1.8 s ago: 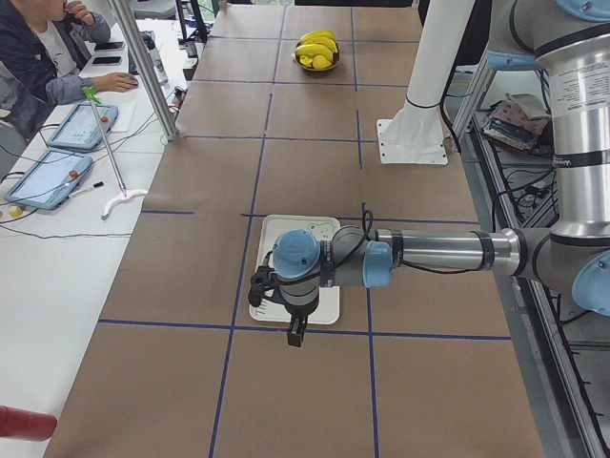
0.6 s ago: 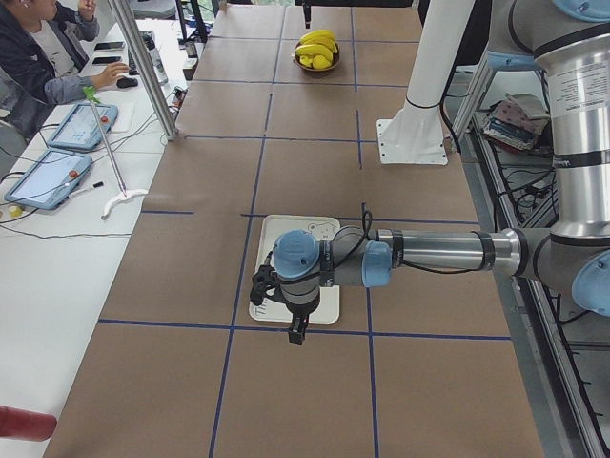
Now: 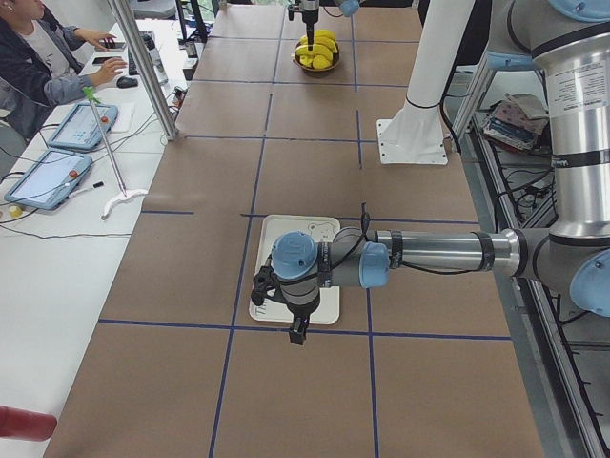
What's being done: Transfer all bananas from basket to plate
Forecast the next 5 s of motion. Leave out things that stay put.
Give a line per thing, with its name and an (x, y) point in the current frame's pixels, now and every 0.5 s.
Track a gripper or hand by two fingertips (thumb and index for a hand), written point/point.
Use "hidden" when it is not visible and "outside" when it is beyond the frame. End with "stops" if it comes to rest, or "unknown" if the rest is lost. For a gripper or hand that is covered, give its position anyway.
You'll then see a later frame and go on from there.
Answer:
bright yellow banana: (314, 51) (314, 51) (312, 50) (309, 50) (306, 50) (304, 57) (303, 73) (302, 89) (304, 92) (307, 94) (311, 97)
hand on the left: (105, 45)/(116, 38) (95, 38)/(103, 39) (92, 35)/(98, 37) (92, 33)/(97, 34) (92, 32)/(97, 30) stops
hand on the right: (121, 71)/(126, 62) (122, 73)/(127, 64) (116, 65)/(122, 59) (106, 52)/(112, 49) (97, 38)/(102, 39) (92, 31)/(98, 33) stops
robot's left gripper: (302, 337)/(311, 303) (303, 336)/(312, 302) (303, 335)/(313, 302) (303, 334)/(313, 301) (292, 322)/(304, 290) (249, 280)/(268, 253) (258, 236)/(274, 212) (285, 173)/(298, 151) (306, 134)/(322, 116) (319, 116)/(335, 99) (321, 113)/(337, 95)
robot's right gripper: (311, 50)/(310, 40) (313, 57)/(312, 46) (313, 56)/(312, 50) (312, 49)/(311, 44) (307, 46)/(308, 42) (297, 62)/(299, 58) (295, 79)/(298, 77) (294, 89)/(297, 87) (298, 93)/(300, 93) (302, 97)/(304, 97) (307, 101)/(309, 100)

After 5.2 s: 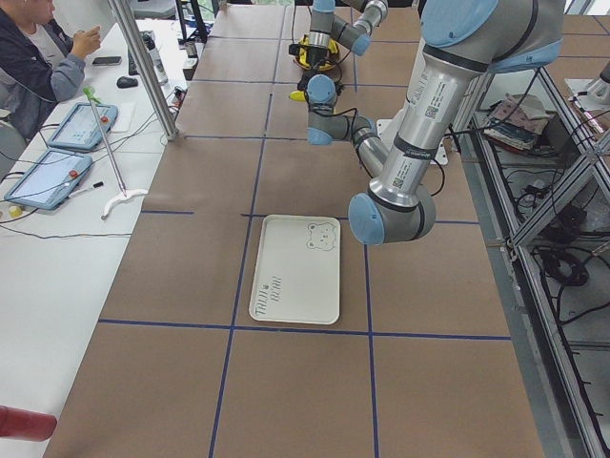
bright yellow banana: (313, 98) (314, 99) (315, 100) (315, 101) (305, 119) (289, 149) (279, 186) (276, 213) (278, 225) (280, 238) (284, 262)
hand on the left: (93, 32)/(98, 28) (93, 32)/(98, 28) (93, 32)/(98, 28) (93, 32)/(99, 28) (93, 31)/(99, 27) (93, 31)/(99, 27) (93, 26)/(99, 23) (91, 19)/(97, 17) (89, 11)/(93, 8) (87, 3)/(90, 0) (79, 5)/(78, 1)
hand on the right: (93, 30)/(100, 30) (93, 30)/(100, 30) (93, 30)/(100, 30) (94, 30)/(101, 30) (94, 30)/(101, 30) (94, 30)/(101, 30) (93, 27)/(102, 28) (83, 22)/(91, 22) (65, 16)/(70, 14) (46, 10)/(48, 6) (47, 9)/(52, 3)
robot's left gripper: (322, 113)/(338, 95) (325, 113)/(339, 95) (328, 109)/(336, 98) (330, 107)/(336, 98) (327, 111)/(333, 102) (308, 143)/(312, 133) (288, 191)/(291, 180) (291, 231)/(293, 219) (294, 244)/(296, 232) (296, 244)/(299, 233) (304, 258)/(307, 247)
robot's right gripper: (309, 101)/(311, 101) (310, 102)/(312, 101) (310, 102)/(312, 101) (307, 101)/(311, 101) (304, 95)/(310, 96) (299, 93)/(305, 93) stops

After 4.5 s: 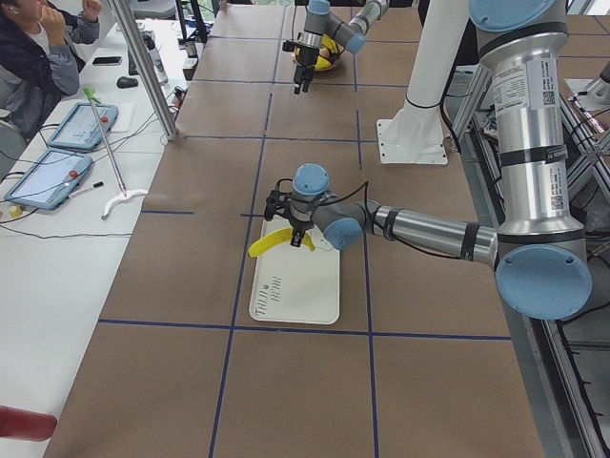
bright yellow banana: (280, 239) (284, 262) (288, 285) stops
hand on the left: (87, 3)/(90, 0) (79, 5)/(78, 1) (71, 8)/(67, 3) (72, 8)/(67, 3) (72, 8)/(67, 3) (72, 8)/(68, 3) (72, 8)/(67, 4) (70, 7)/(63, 4) stops
hand on the right: (46, 10)/(48, 6) (47, 9)/(52, 3) (49, 9)/(56, 1) (49, 9)/(57, 1) (49, 10)/(58, 2) (49, 11)/(58, 2) (50, 12)/(59, 3) (62, 13)/(76, 8) (56, 13)/(68, 6) (48, 13)/(58, 3) (42, 14)/(49, 0)
robot's left gripper: (296, 244)/(299, 233) (304, 259)/(308, 248) (304, 293)/(307, 282) (299, 294)/(301, 282) (302, 295)/(306, 274) (297, 288)/(304, 262) (292, 256)/(299, 231) (290, 245)/(297, 220) stops
robot's right gripper: (297, 95)/(304, 93) (297, 95)/(305, 93) (298, 96)/(305, 94) (298, 96)/(305, 94) (298, 96)/(305, 94) (296, 93)/(304, 90) (306, 77)/(312, 69) (319, 57)/(320, 46) (324, 43)/(323, 31) (325, 41)/(325, 33) (325, 42)/(327, 35)

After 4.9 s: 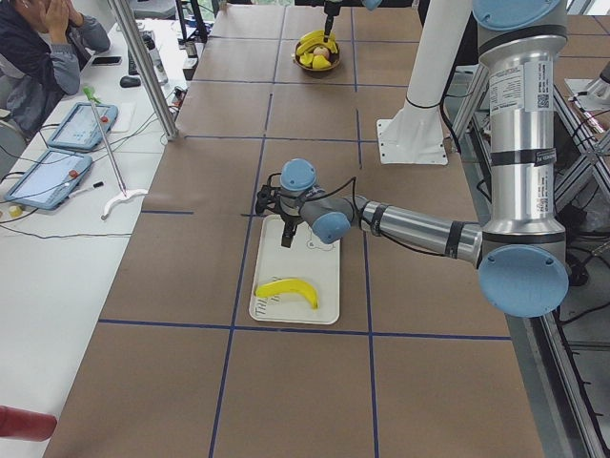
hand on the right: (42, 13)/(50, 0) (42, 16)/(48, 3) (42, 18)/(47, 6) (39, 18)/(41, 6) (36, 17)/(34, 4) (33, 17)/(27, 2) (33, 16)/(26, 2) (35, 16)/(30, 2) (36, 16)/(33, 1) stops
robot's left gripper: (288, 244)/(295, 219) (287, 242)/(295, 218) (287, 242)/(295, 218) (287, 242)/(295, 218) (287, 242)/(295, 218) (287, 242)/(295, 218) (284, 222)/(289, 197) (284, 179)/(282, 155) (291, 137)/(283, 114) (295, 118)/(284, 96) (300, 111)/(287, 91)
robot's right gripper: (325, 42)/(326, 35) (325, 44)/(327, 37) (323, 47)/(324, 39) (321, 48)/(323, 42) (321, 47)/(322, 44) (320, 44)/(321, 41) (311, 47)/(312, 45) (301, 62)/(303, 61) (297, 82)/(300, 79) (300, 99)/(304, 96) (303, 109)/(306, 105)

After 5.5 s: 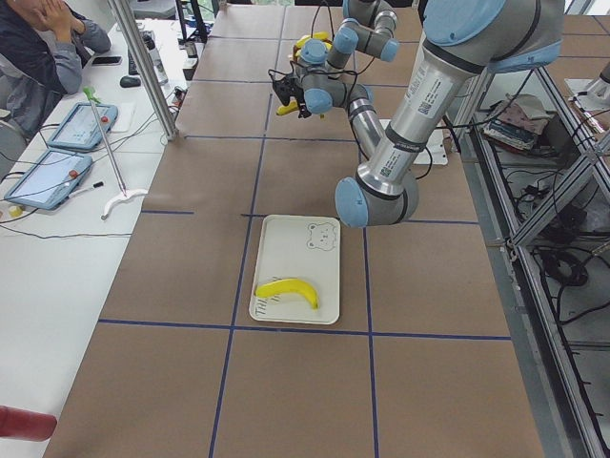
darker yellow banana: (300, 106) (304, 108) (307, 110) (307, 110) (308, 110) (308, 109) (309, 109) (309, 111) (303, 123) (298, 134) (295, 168)
robot's left gripper: (300, 117)/(288, 98) (296, 116)/(285, 97) (299, 117)/(288, 98) (304, 118)/(294, 101) (302, 117)/(295, 104) (301, 117)/(294, 104) (301, 117)/(294, 106) (299, 113)/(295, 106) (297, 115)/(293, 108) (286, 134)/(282, 128) (286, 171)/(282, 164)
robot's right gripper: (311, 112)/(314, 106) (315, 113)/(317, 107) (316, 113)/(318, 107) (316, 113)/(318, 107) (317, 113)/(319, 107) (318, 113)/(320, 107) (319, 112)/(321, 107) (320, 113)/(322, 107) (319, 105)/(323, 94) (313, 96)/(318, 85) (309, 92)/(314, 81)

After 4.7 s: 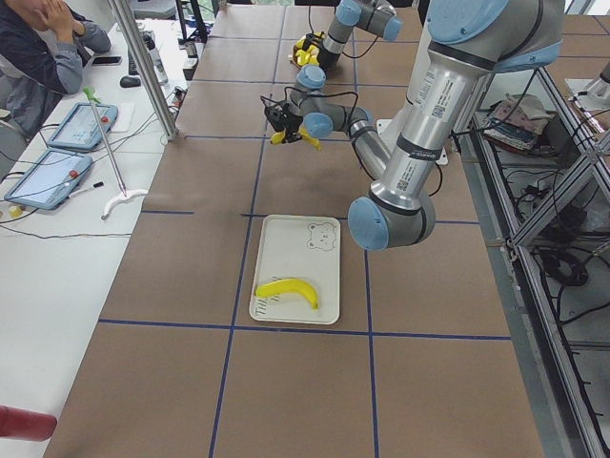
darker yellow banana: (296, 137) (294, 181) (291, 222) (285, 254) (284, 270) stops
robot's left gripper: (284, 143)/(280, 136) (286, 186)/(282, 179) (275, 230)/(272, 222) (267, 264)/(264, 256) (270, 278)/(266, 267) (272, 261)/(264, 236) (269, 212)/(266, 186) (275, 204)/(273, 179) stops
robot's right gripper: (311, 94)/(316, 83) (309, 92)/(314, 80) (309, 92)/(314, 81) (310, 93)/(315, 81) (310, 94)/(315, 82) (310, 93)/(315, 81) (317, 81)/(320, 69) (319, 63)/(320, 50) (321, 46)/(318, 31) (321, 36)/(313, 21) (322, 36)/(313, 22)

